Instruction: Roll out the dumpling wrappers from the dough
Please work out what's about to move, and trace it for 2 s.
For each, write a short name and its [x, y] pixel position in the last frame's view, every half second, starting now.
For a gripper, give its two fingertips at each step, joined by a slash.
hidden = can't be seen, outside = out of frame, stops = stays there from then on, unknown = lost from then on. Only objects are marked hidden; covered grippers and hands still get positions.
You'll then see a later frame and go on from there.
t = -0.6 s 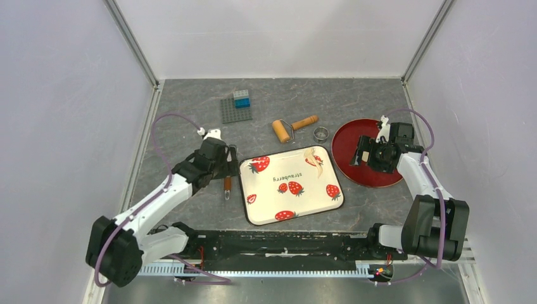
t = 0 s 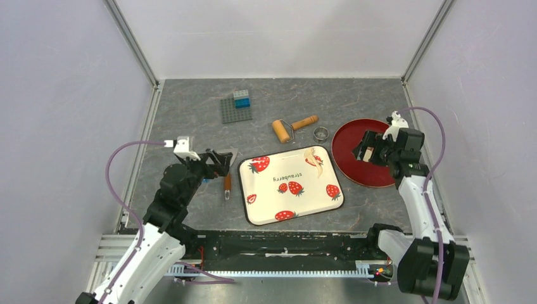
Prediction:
robot's left gripper: [210, 153]/[230, 153] [201, 154]/[224, 153] [196, 156]/[218, 155] [191, 145]/[213, 144] [188, 145]/[210, 143]
robot's right gripper: [354, 150]/[375, 154] [362, 150]/[385, 154] [363, 167]/[387, 171] [362, 159]/[386, 162] [355, 155]/[380, 154]

